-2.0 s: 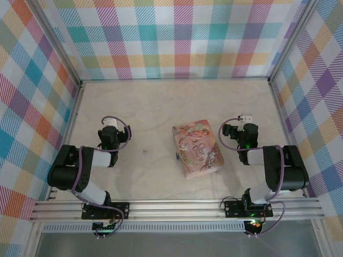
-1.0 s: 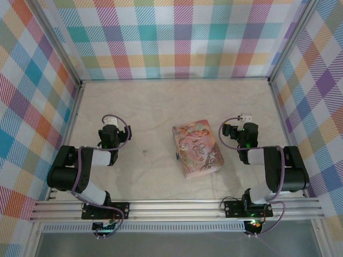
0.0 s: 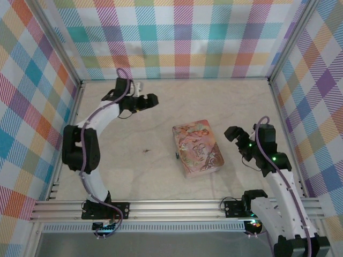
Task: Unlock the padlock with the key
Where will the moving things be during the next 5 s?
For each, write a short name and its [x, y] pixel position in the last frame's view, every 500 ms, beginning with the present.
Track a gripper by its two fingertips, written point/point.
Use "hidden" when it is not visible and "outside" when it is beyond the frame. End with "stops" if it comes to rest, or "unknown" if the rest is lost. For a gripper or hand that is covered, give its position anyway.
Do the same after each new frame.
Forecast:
pink illustrated tin box: [198, 148] [198, 148] [198, 148] [194, 145] [189, 138] [187, 132] [187, 127] stops
small blue padlock: [177, 155] [177, 155] [177, 155] [177, 154] [179, 154] [184, 150] [186, 144] [188, 141] [185, 142] stops
robot's left gripper: [145, 107]/[158, 102] [173, 116]/[185, 117] [179, 126]/[189, 127] [174, 130]/[183, 131] [165, 133]/[175, 133] [163, 136]/[172, 135] [163, 135]/[173, 132] [164, 130]/[175, 127] [162, 128]/[175, 124] [157, 128]/[172, 124] [143, 131]/[156, 128]
robot's right gripper: [227, 132]/[238, 146] [211, 157]/[223, 172] [204, 156]/[215, 171] [204, 148]/[216, 161] [203, 133]/[214, 143] [200, 121]/[211, 128] [196, 112]/[208, 117] [197, 111]/[210, 117] [195, 111]/[209, 118] [195, 109]/[210, 116] [202, 112]/[216, 116]

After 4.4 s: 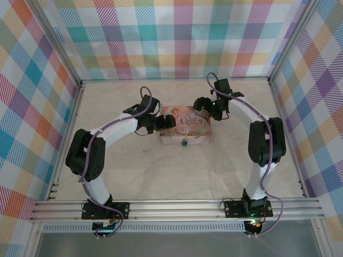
robot's left gripper: [160, 129]/[174, 125] [146, 126]/[160, 122] [140, 145]/[149, 141] [141, 149]/[148, 146] [141, 151]/[146, 149] [141, 151]/[147, 148] [141, 153]/[147, 150] [143, 151]/[143, 151] [145, 147]/[145, 147] [165, 129]/[165, 129] [179, 131]/[179, 131]
robot's right gripper: [195, 109]/[209, 116] [202, 108]/[216, 114] [195, 129]/[209, 131] [197, 134]/[211, 136] [196, 134]/[211, 136] [196, 134]/[211, 137] [196, 136]/[210, 139] [197, 138]/[211, 141] [197, 137]/[209, 140] [185, 135]/[190, 136] [180, 136]/[183, 136]

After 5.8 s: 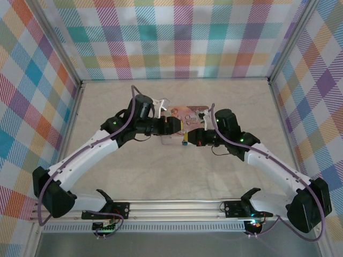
robot's left gripper: [175, 128]/[182, 127] [175, 131]/[185, 131] [184, 128]/[186, 131] [184, 127]/[184, 132] [184, 130]/[184, 133] [184, 131]/[184, 133] [183, 132]/[183, 132] [181, 129]/[184, 134] [184, 127]/[184, 134] [185, 130]/[185, 134] [183, 134]/[183, 135]
robot's right gripper: [185, 137]/[185, 137] [186, 137]/[186, 137] [181, 137]/[181, 137] [183, 131]/[183, 131] [183, 127]/[183, 127] [183, 124]/[183, 124] stops

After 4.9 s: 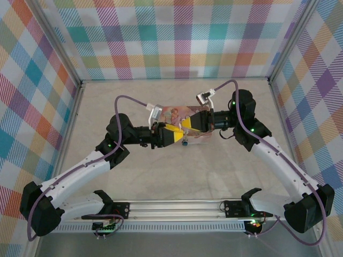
small metal key: [181, 127] [182, 135] [184, 142] [185, 148] [185, 149] [185, 149] [184, 146] [182, 129] [184, 120] [188, 121] [187, 126]
robot's left gripper: [183, 133]/[183, 135] [183, 136]/[183, 136] [183, 135]/[183, 136] [182, 151]/[182, 151] [183, 152]/[183, 152] [183, 152]/[183, 152] [181, 151]/[182, 152] [169, 130]/[177, 129] [182, 120]/[185, 119] [185, 120]/[186, 120] [186, 120]/[187, 120]
robot's right gripper: [183, 124]/[183, 124] [186, 126]/[186, 126] [191, 133]/[192, 134] [191, 140]/[195, 139] [186, 145]/[189, 143] [185, 145]/[187, 144] [187, 145]/[188, 145] [190, 135]/[190, 135] [189, 124]/[189, 124] [189, 121]/[189, 121] [190, 121]/[190, 121]

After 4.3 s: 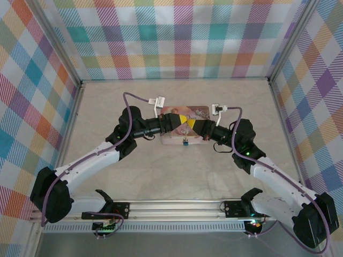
small metal key: [188, 119] [187, 124] [187, 128] [187, 132] [188, 134] [188, 133] [188, 132] [188, 131] stops
robot's left gripper: [184, 120]/[186, 119] [186, 120]/[186, 120] [186, 122]/[186, 122] [186, 133]/[186, 133] [186, 134]/[186, 134] [186, 133]/[186, 133] [186, 132]/[186, 132] [182, 129]/[185, 130] [183, 127]/[186, 128] [187, 128]/[187, 128] [184, 128]/[189, 129]
robot's right gripper: [189, 121]/[189, 121] [190, 121]/[190, 121] [193, 129]/[196, 129] [189, 134]/[192, 132] [187, 134]/[189, 133] [188, 135]/[189, 134] [189, 135]/[189, 135] [191, 135]/[191, 135] stops

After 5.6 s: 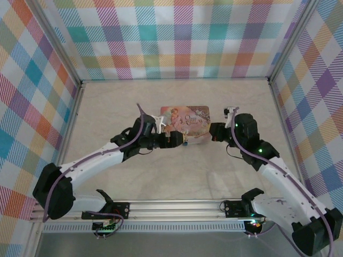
pink illustrated tin box: [186, 125] [186, 125] [186, 125] [186, 124] [186, 123] [184, 122] [183, 120] stops
small blue padlock: [185, 142] [185, 142] [186, 142] [188, 140] [188, 139] [183, 139] [183, 138] [182, 137] [180, 137] [178, 136] [183, 135]
robot's left gripper: [170, 140]/[183, 139] [175, 149]/[190, 151] [180, 148]/[195, 153] [188, 145]/[200, 151] [188, 142]/[198, 145] [182, 139]/[192, 141] [182, 138]/[191, 138] [181, 142]/[188, 142] [179, 139]/[187, 140] [174, 137]/[186, 138] [182, 137]/[192, 139]
robot's right gripper: [210, 125]/[210, 125] [218, 108]/[218, 108] [212, 100]/[213, 100] [209, 102]/[210, 102] [209, 104]/[209, 104] [209, 105]/[210, 105] [209, 105]/[210, 105] [208, 106]/[209, 106] [207, 106]/[207, 106] stops

